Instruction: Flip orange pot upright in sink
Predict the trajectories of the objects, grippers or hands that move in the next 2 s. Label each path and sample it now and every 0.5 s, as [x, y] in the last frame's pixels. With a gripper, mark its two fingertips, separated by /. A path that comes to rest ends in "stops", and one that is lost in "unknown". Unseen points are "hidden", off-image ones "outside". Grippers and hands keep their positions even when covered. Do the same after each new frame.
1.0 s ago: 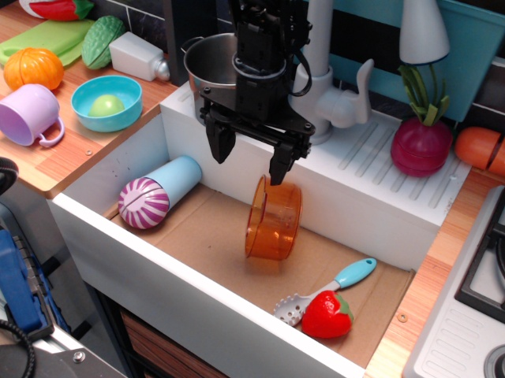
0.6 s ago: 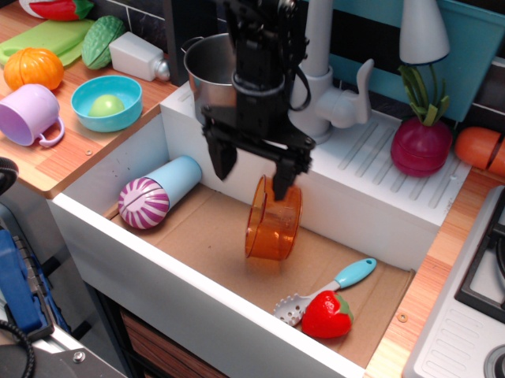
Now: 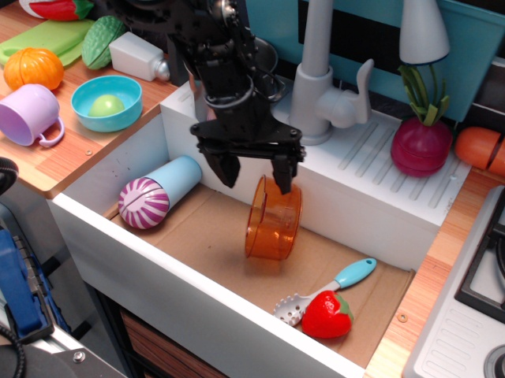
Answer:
translucent orange pot: [273, 219] [271, 219] [263, 220] [246, 225] [239, 226]
black robot gripper: [230, 187]/[286, 194] [241, 200]/[291, 205] [258, 214]/[297, 224] [261, 222]/[280, 230] [254, 231]/[274, 244]

